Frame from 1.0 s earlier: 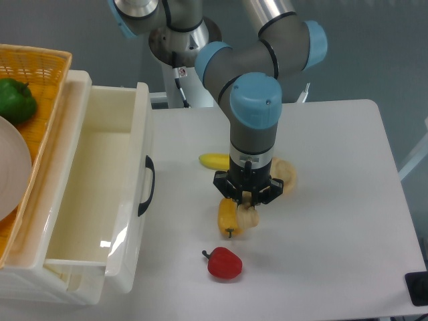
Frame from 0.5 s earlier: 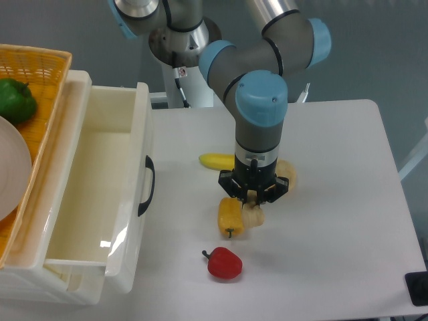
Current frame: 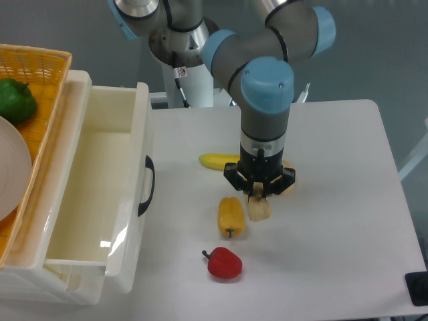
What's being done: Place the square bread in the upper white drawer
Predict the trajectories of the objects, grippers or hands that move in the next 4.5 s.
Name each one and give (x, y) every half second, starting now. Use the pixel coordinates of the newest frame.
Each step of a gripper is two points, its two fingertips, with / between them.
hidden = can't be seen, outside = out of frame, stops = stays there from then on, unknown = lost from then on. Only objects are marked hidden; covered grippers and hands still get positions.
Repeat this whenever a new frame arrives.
square bread: (258, 204) (242, 182) (220, 167) (193, 156) (159, 150) (131, 153) (104, 200) hidden hidden hidden
gripper: (268, 203)/(254, 201) (254, 183)/(239, 181) (229, 162)/(213, 161) (204, 155)/(186, 155) (170, 149)/(152, 147) (140, 154)/(119, 150) (132, 161)/(103, 154) (125, 161)/(93, 153) (163, 165)/(114, 156) (213, 166)/(165, 155)

